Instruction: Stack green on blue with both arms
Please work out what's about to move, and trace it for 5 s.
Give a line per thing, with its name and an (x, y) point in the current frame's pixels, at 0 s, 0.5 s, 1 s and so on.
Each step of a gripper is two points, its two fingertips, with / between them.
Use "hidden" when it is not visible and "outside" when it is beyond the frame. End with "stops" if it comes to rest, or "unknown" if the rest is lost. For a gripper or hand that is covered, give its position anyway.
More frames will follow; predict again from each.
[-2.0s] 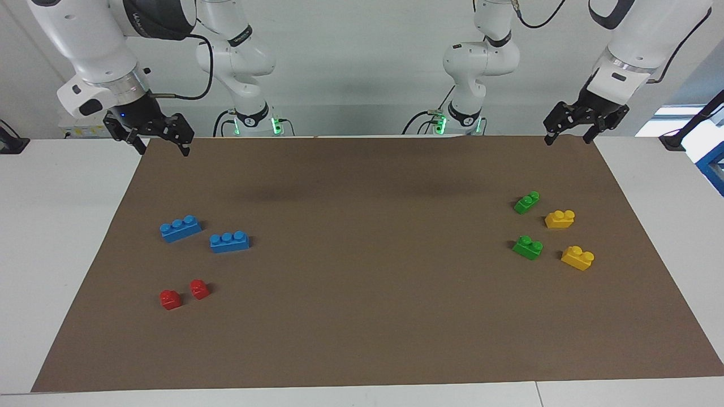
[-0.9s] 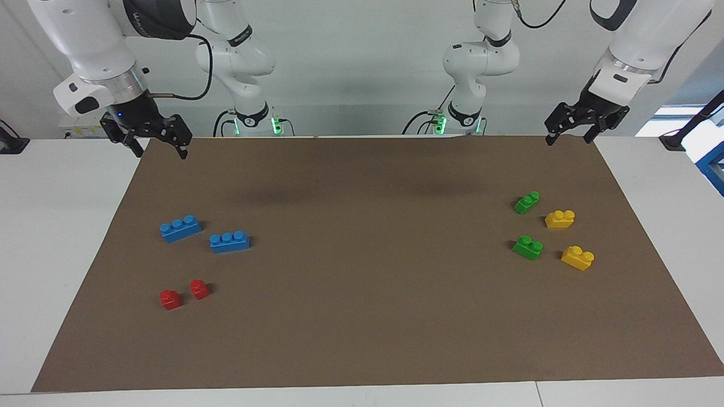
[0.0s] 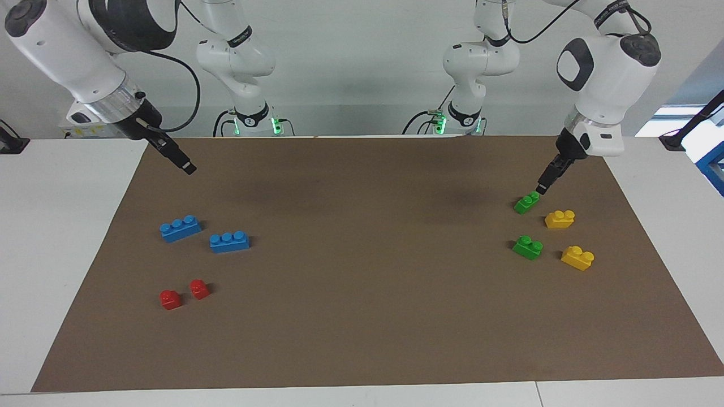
long blue brick: (230, 242) (230, 242) (230, 242) (230, 242) (230, 242) (230, 242) (230, 242) (230, 242) (230, 239) (240, 238) (305, 221)
small green brick: (527, 248) (527, 248) (527, 248) (527, 248) (527, 248) (527, 248) (527, 248) (526, 247) (524, 234) (497, 203) (468, 200)
robot's left gripper: (543, 192)/(558, 175) (537, 223)/(547, 202) (536, 241)/(543, 219) (537, 253)/(542, 230) (538, 262)/(543, 239) (534, 264)/(537, 240) (532, 263)/(534, 244) (532, 259)/(532, 250) (529, 247)/(531, 237) (504, 216)/(504, 206) (476, 212)/(473, 202)
robot's right gripper: (174, 154)/(192, 171) (193, 172)/(195, 200) (198, 197)/(199, 226) (200, 211)/(201, 240) (209, 225)/(210, 253) (221, 227)/(221, 254) (219, 225)/(220, 252) (220, 226)/(221, 253) (223, 234)/(223, 246) (233, 235)/(233, 245) (299, 217)/(299, 228)

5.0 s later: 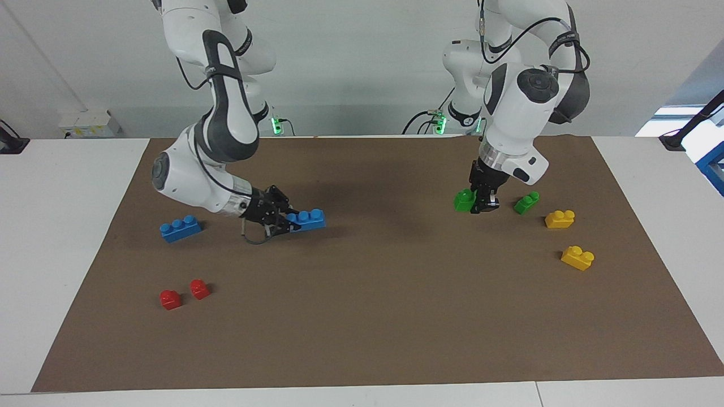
long blue brick: (307, 220) (370, 217) (378, 224) stops
small green brick: (467, 200) (445, 195) (435, 193) (411, 191) (391, 189) (386, 195) (384, 199) (384, 202) (384, 207) (384, 211) (385, 216)
robot's left gripper: (475, 212)/(472, 202) (454, 206)/(451, 196) (446, 203)/(442, 193) (417, 201)/(414, 192) (400, 199)/(396, 190) (394, 205)/(391, 196) (394, 209)/(391, 200) (394, 212)/(391, 204) (392, 218)/(390, 210) (393, 221)/(391, 212) (395, 225)/(393, 216)
robot's right gripper: (300, 216)/(300, 227) (367, 210)/(368, 220) (372, 220)/(372, 230) stops

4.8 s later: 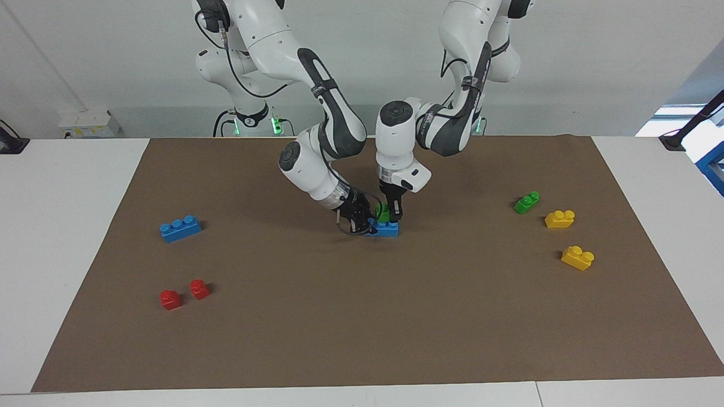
robot's left gripper: (394, 222)/(392, 214) (394, 228)/(393, 220) (394, 230)/(393, 222) (394, 230)/(393, 222) (395, 234)/(392, 217) (395, 235)/(392, 212) (403, 237)/(398, 213) (423, 229)/(416, 206) (427, 228)/(420, 204) (480, 206)/(480, 181) (534, 170)/(551, 151)
robot's right gripper: (376, 223)/(376, 232) (376, 223)/(376, 232) (376, 223)/(376, 232) (375, 222)/(375, 233) (370, 212)/(370, 237) (370, 212)/(370, 237) (365, 215)/(364, 240) (317, 219)/(317, 247) (271, 207)/(274, 236) (223, 194)/(236, 217) (181, 175)/(207, 189)

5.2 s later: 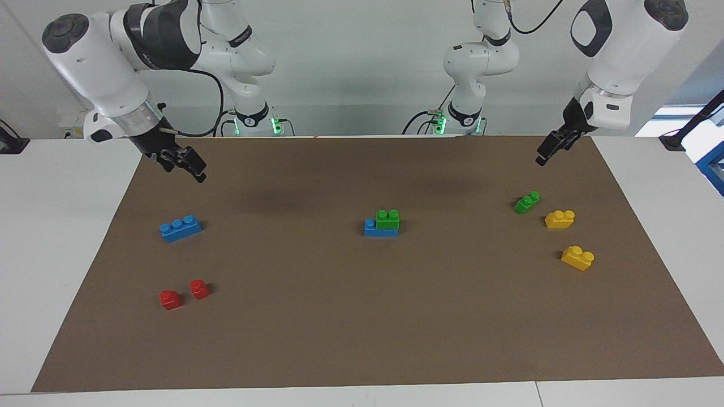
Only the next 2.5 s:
robot's left gripper: (542, 163)/(565, 148) (558, 152)/(587, 144) (553, 162)/(583, 155) (552, 165)/(585, 158) (554, 166)/(588, 160) (557, 170)/(591, 164)
robot's right gripper: (173, 170)/(202, 180) (153, 155)/(190, 157) (143, 147)/(182, 151) stops

